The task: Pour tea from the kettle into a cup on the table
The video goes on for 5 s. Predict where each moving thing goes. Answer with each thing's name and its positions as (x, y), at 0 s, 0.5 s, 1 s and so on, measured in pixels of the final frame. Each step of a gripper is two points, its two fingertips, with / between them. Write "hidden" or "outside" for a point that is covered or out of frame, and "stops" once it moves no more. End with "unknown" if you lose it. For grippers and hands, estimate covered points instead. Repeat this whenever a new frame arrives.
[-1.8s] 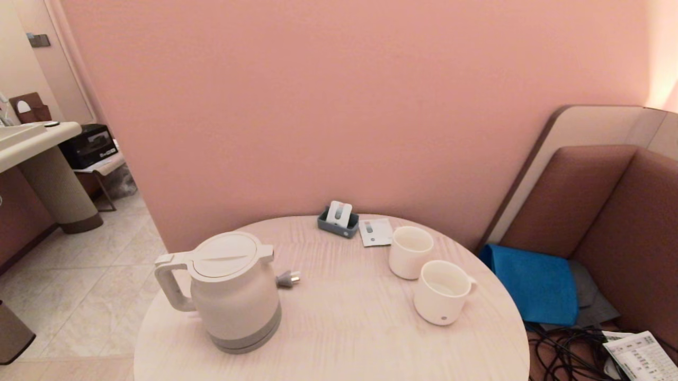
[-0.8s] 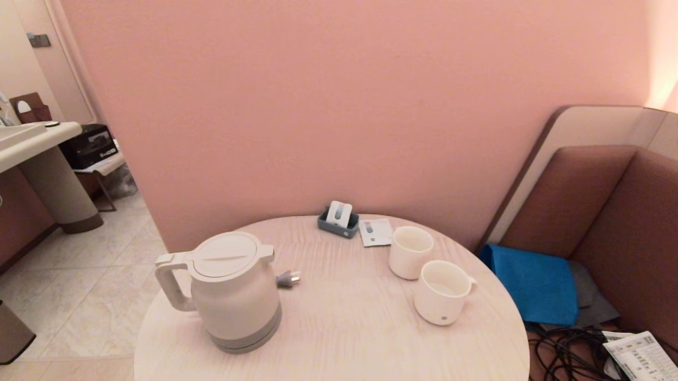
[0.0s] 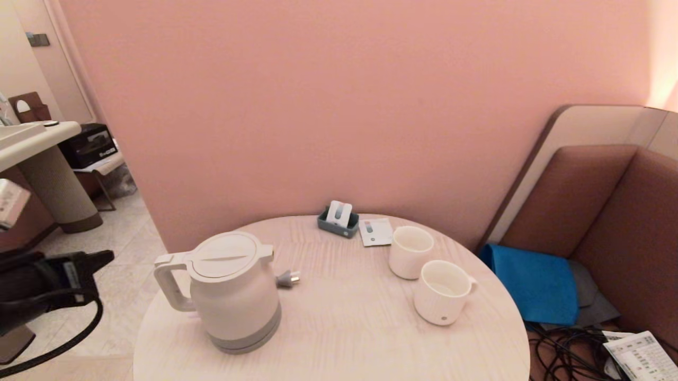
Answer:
robot's left gripper: (113, 246)/(115, 246) (149, 298)/(152, 298) (154, 294)/(156, 294) (146, 293)/(175, 291) (141, 286)/(185, 282) (143, 279)/(191, 275) (149, 275)/(197, 272) stops

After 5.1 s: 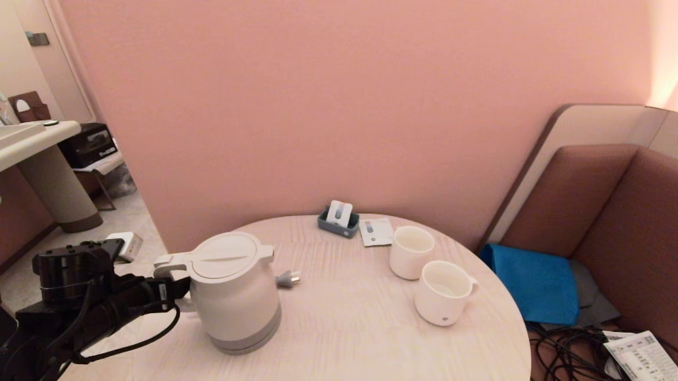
white electric kettle: (232, 291) (232, 291) (232, 291) (226, 291) (220, 295) (221, 292) (222, 282) (230, 270) (248, 255) (271, 240) (295, 224)
robot's left gripper: (154, 275)/(199, 272) (153, 276)/(200, 273) (153, 277)/(200, 275) (164, 277)/(190, 277) (173, 275)/(181, 275) (174, 271)/(182, 270) (173, 260)/(182, 259) (182, 249)/(191, 249) (189, 231)/(198, 230) (207, 207)/(217, 207) (239, 187)/(249, 188)

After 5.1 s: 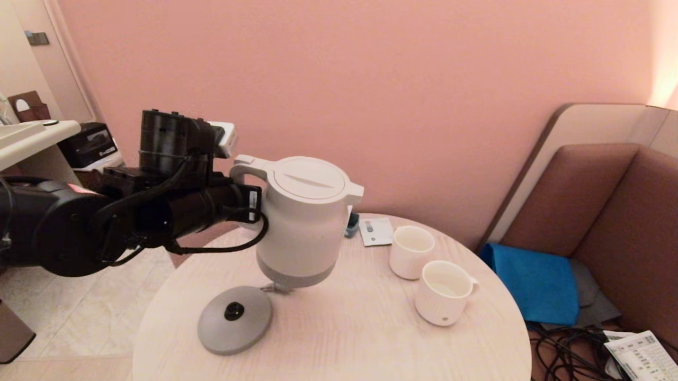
white electric kettle: (301, 220) (332, 218) (363, 224) (375, 239) (379, 251) (385, 255) (393, 248) (397, 237) (399, 230) (394, 234) (395, 236)
robot's left gripper: (247, 185)/(257, 186) (279, 167)/(289, 169) (315, 179)/(325, 181) (327, 194)/(336, 198) (337, 202)/(346, 206) (347, 198)/(355, 203) (358, 189)/(366, 195) (364, 177)/(371, 183) (368, 169)/(376, 176) (369, 171)/(375, 178) (373, 173)/(379, 180)

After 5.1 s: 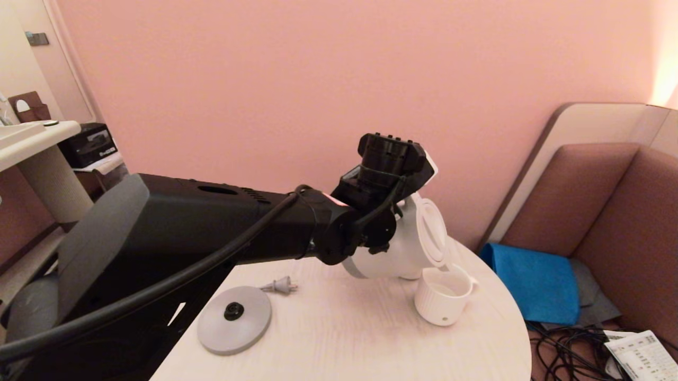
white electric kettle: (395, 236) (396, 236) (397, 236) (398, 236) (397, 237) (397, 237) (398, 234) (398, 227) (397, 222) (385, 218) (326, 202)
robot's left gripper: (374, 173)/(379, 181) (377, 175)/(382, 183) (382, 168)/(387, 176) (383, 169)/(388, 177) (383, 169)/(388, 177) (383, 169)/(388, 177) (383, 168)/(387, 176) (379, 160)/(383, 168) (367, 168)/(374, 175) (345, 170)/(354, 174) (270, 164)/(280, 165)

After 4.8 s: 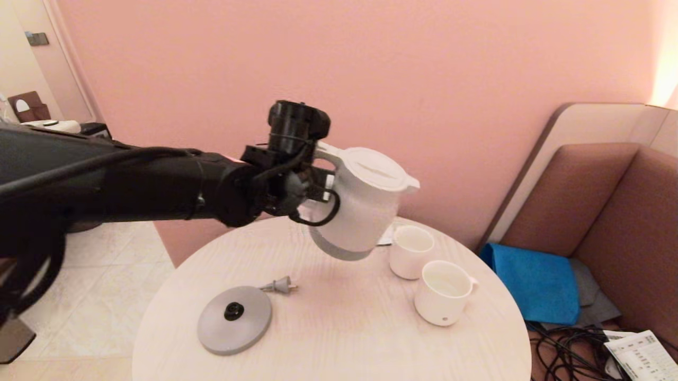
white electric kettle: (357, 202) (279, 202) (227, 233) (222, 268) (225, 282) (225, 289) (229, 286) (227, 284) (223, 284) stops
robot's left gripper: (305, 166)/(314, 167) (221, 171)/(232, 171) (163, 210)/(175, 209) (157, 250)/(168, 248) (163, 261)/(174, 259) (165, 270)/(176, 268) (172, 265)/(182, 264) (171, 268)/(181, 266) (165, 278)/(175, 276) (166, 276)/(176, 275) (164, 271)/(174, 269)

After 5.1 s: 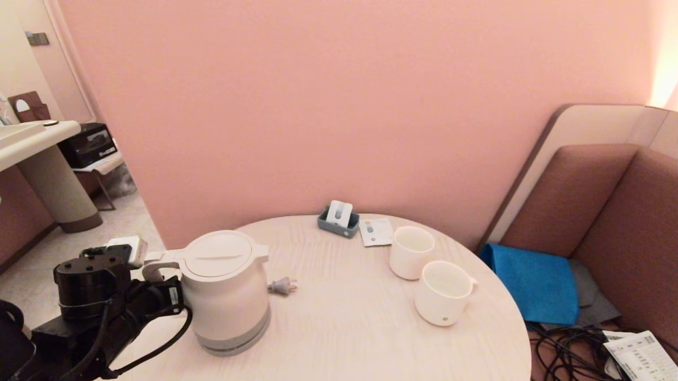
robot's left gripper: (164, 272)/(174, 271) (160, 276)/(180, 273) (148, 283)/(190, 278) (135, 288)/(187, 281) (112, 276)/(174, 274) (79, 268)/(148, 268) (68, 307)/(71, 307) outside outside outside outside

